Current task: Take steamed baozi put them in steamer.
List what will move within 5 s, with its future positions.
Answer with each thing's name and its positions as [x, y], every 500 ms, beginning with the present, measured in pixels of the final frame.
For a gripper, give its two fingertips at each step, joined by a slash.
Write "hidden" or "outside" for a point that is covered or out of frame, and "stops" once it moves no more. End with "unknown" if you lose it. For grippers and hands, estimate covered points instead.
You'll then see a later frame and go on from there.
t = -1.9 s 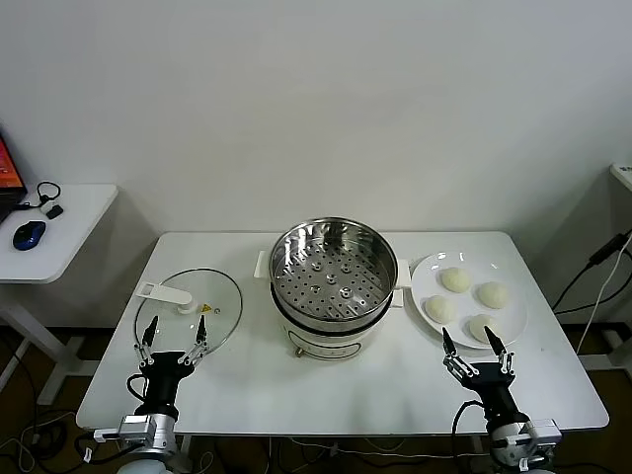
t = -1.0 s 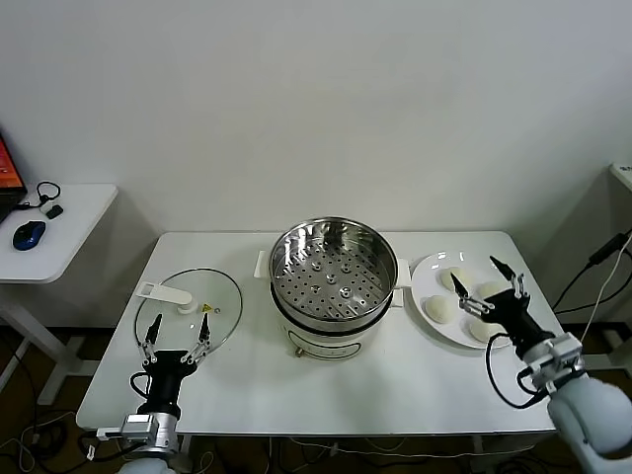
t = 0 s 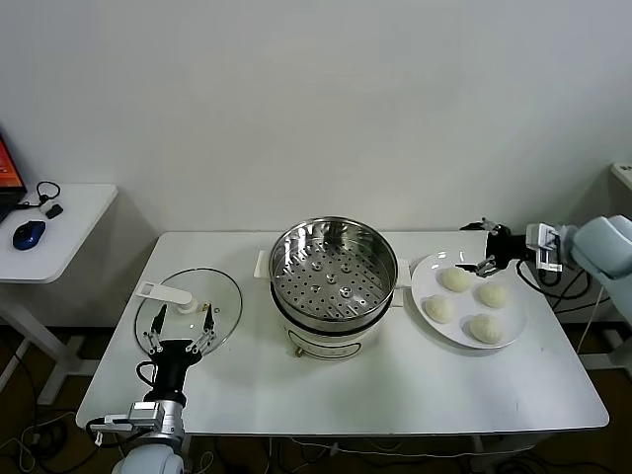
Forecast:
white baozi: [455, 279] [455, 279] [455, 279] [455, 279] [455, 279] [455, 279] [455, 277] [457, 271] [454, 253] [437, 214] [386, 204]
left gripper: [165, 304]/[210, 303] [163, 300]/[208, 299] [162, 302]/[207, 301] [160, 303]/[206, 302] [161, 305]/[206, 303] [162, 305]/[207, 303] [161, 307]/[207, 305] [159, 311]/[204, 309] [156, 313]/[201, 311] [155, 312]/[201, 310] [157, 306]/[203, 304]
right gripper: [455, 265]/[459, 229] [465, 271]/[457, 238] [465, 276]/[455, 246] [464, 282]/[453, 253] [462, 287]/[452, 260] [462, 291]/[452, 264] [460, 290]/[452, 265] [461, 283]/[453, 259] [460, 265]/[449, 241] [444, 227]/[428, 203] [397, 215]/[375, 192]

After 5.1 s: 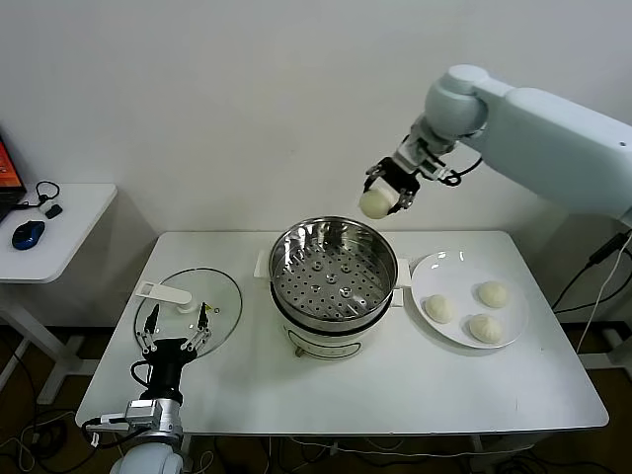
white baozi: [375, 203] [342, 229] [332, 240] [328, 247] stops
right gripper: [387, 214]/[363, 192] [357, 235]/[328, 220] [350, 244]/[319, 231] [346, 251]/[314, 238] [353, 250]/[311, 235] [374, 238]/[331, 220] [423, 239]/[394, 212] [451, 266]/[431, 234] [454, 301]/[439, 271] [449, 318]/[434, 288] [445, 323]/[432, 294]

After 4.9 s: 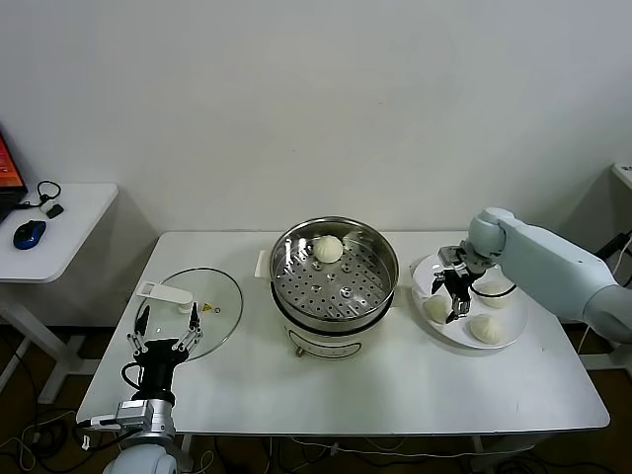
white baozi: [438, 309] [438, 308] [439, 300] [434, 265] [404, 227] [359, 225] [321, 253] [303, 273] [300, 278] stops
right gripper: [445, 323]/[432, 294] [444, 322]/[433, 295] [443, 314]/[433, 288] [437, 279]/[428, 253] [409, 243]/[399, 214] [364, 241]/[355, 211] [325, 268]/[319, 238] [306, 288]/[300, 257] [308, 289]/[299, 258] [333, 273]/[320, 241] [357, 256]/[341, 224]

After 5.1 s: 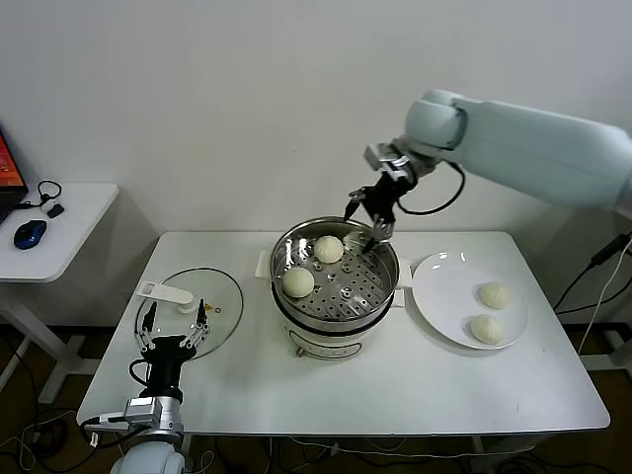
white baozi: [485, 328] [485, 328] [485, 328] [485, 328] [485, 328] [485, 328] [486, 327] [482, 313] [456, 281] [409, 242] [378, 243]
right gripper: [362, 253]/[345, 220] [448, 257]/[431, 222] [496, 299]/[478, 266] [499, 326]/[480, 294] [498, 341]/[480, 310] [495, 345]/[478, 313] [494, 343]/[478, 314] [489, 330]/[472, 300] [464, 296]/[444, 269] [423, 254]/[393, 232] [396, 252]/[361, 234]

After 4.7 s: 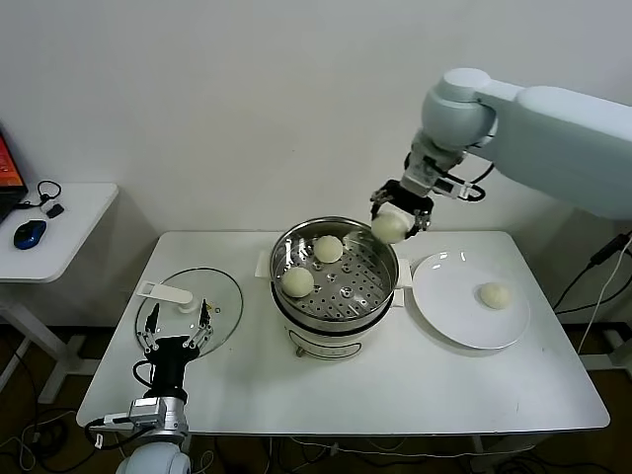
white baozi: [390, 226] [370, 254] [351, 282] [342, 295] [340, 299] [338, 303] stops
left gripper: [158, 302]/[204, 299] [158, 300]/[204, 297] [157, 297]/[203, 294] [157, 296]/[203, 293] [158, 296]/[203, 293] [159, 295]/[204, 292] [158, 295]/[204, 292] [162, 292]/[208, 290] [165, 291]/[212, 288] stops
right gripper: [407, 237]/[373, 217] [388, 261]/[353, 246] [369, 286]/[333, 274] [363, 295]/[324, 285] [365, 294]/[322, 284] [367, 294]/[320, 283] [378, 270]/[332, 254] [421, 243]/[386, 217] [473, 245]/[450, 214] [507, 270]/[490, 238] [517, 294]/[500, 264]

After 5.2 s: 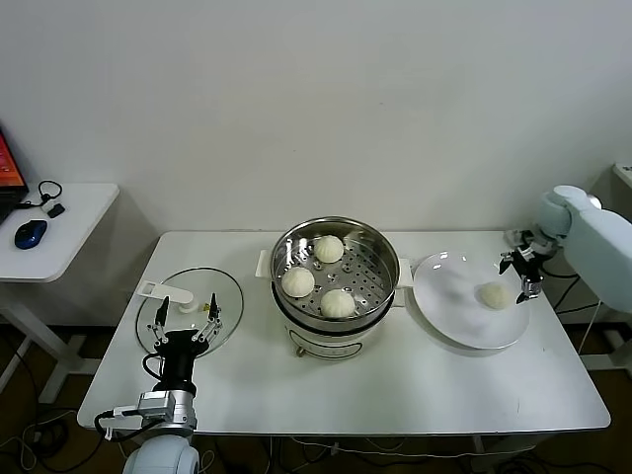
white baozi: [494, 294] [494, 294] [495, 295] [497, 295] [497, 295] [494, 284] [490, 269] [461, 240] [413, 219] [377, 234] [363, 257]
right gripper: [516, 303]/[500, 274] [512, 306]/[497, 277] [508, 308]/[494, 280] [505, 308]/[492, 281] [504, 309]/[492, 283] [501, 297]/[489, 272] [498, 281]/[485, 258] [469, 251]/[456, 228] [422, 230]/[409, 205] [387, 246]/[374, 220] [373, 269]/[360, 242]

